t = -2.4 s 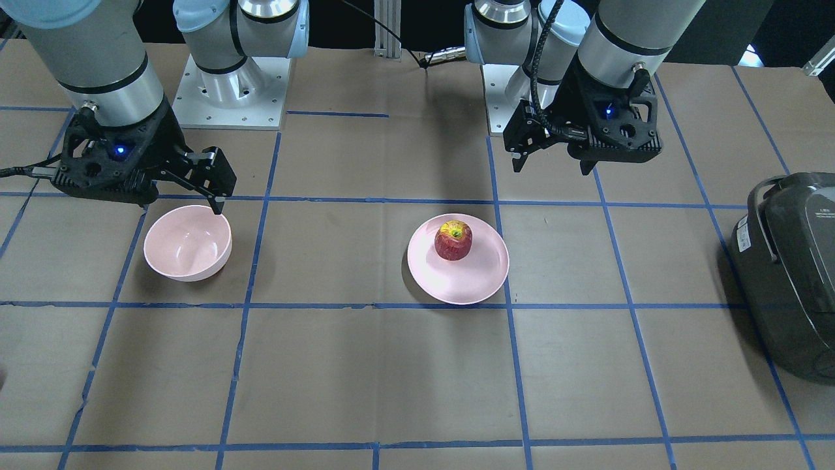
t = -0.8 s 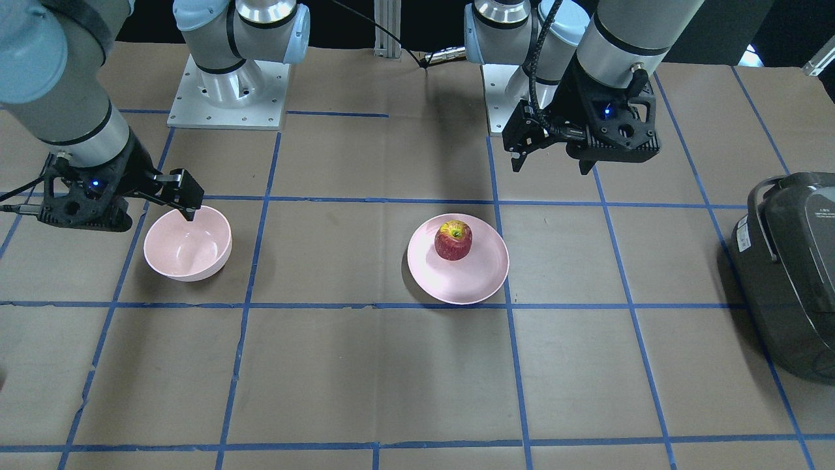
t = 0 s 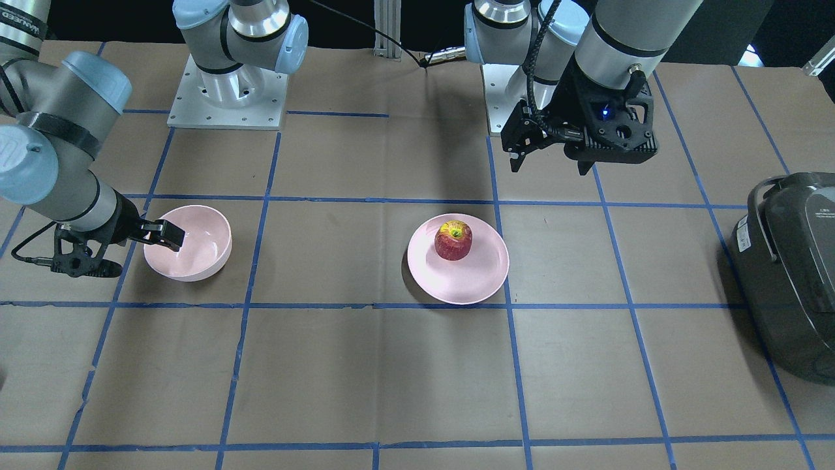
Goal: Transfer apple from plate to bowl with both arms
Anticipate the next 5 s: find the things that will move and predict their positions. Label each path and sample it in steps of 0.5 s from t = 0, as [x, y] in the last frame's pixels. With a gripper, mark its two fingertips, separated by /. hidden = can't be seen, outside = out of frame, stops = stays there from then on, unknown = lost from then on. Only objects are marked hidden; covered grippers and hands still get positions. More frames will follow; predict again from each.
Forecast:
pink bowl: [188, 243] [192, 247] [196, 251] [213, 254] [276, 250] [310, 248] [319, 247] stops
red-yellow apple: [453, 240] [453, 240] [453, 240] [453, 240] [453, 240] [453, 240] [453, 240] [453, 240] [446, 236] [440, 232] [436, 228]
robot's left gripper: [578, 171]/[517, 168] [574, 172]/[513, 170] [536, 185]/[477, 180] [484, 212]/[433, 203] [473, 231]/[429, 215] [470, 241]/[433, 217] [471, 257]/[438, 229] [470, 262]/[438, 234] [466, 261]/[442, 239] [464, 253]/[438, 234] [448, 232]/[413, 225]
robot's right gripper: [177, 246]/[127, 241] [177, 246]/[141, 243] [153, 245]/[150, 245] [175, 254]/[172, 254] [245, 251]/[243, 251] [283, 244]/[280, 244] [285, 243]/[281, 243] [280, 253]/[238, 251] [201, 216]/[136, 207] [186, 194]/[116, 184] [196, 195]/[128, 186]

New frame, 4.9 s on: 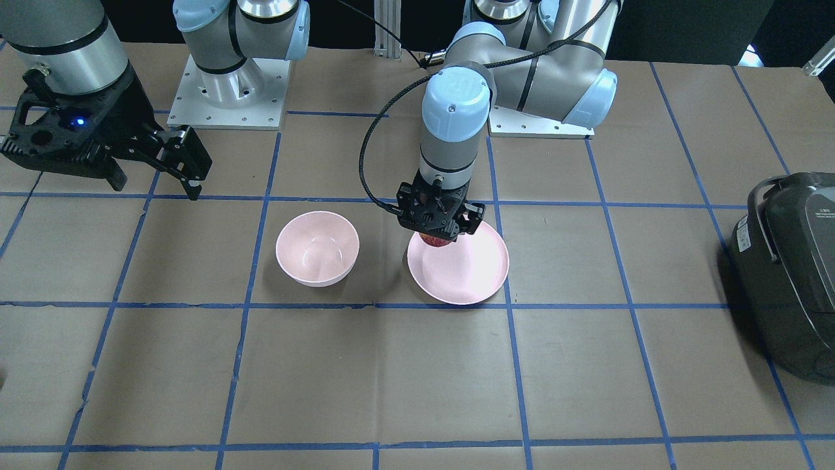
red-yellow apple: [436, 228] hidden hidden hidden hidden [324, 257] stops
robot's left gripper: [454, 238]/[421, 228] [411, 227]/[372, 229] [359, 246]/[322, 249] [340, 259]/[305, 262] [344, 249]/[296, 252] [386, 228]/[332, 229] [514, 183]/[454, 180] [582, 176]/[519, 167] [596, 170]/[532, 166] [596, 161]/[534, 161] [595, 161]/[534, 160]
robot's right gripper: [195, 195]/[126, 186] [198, 198]/[130, 189] [162, 200]/[90, 186] [157, 201]/[85, 185] [157, 200]/[85, 185] [181, 197]/[110, 185] [215, 195]/[149, 190] [220, 196]/[154, 192] [218, 194]/[151, 190] [227, 193]/[159, 188] [228, 194]/[160, 190]

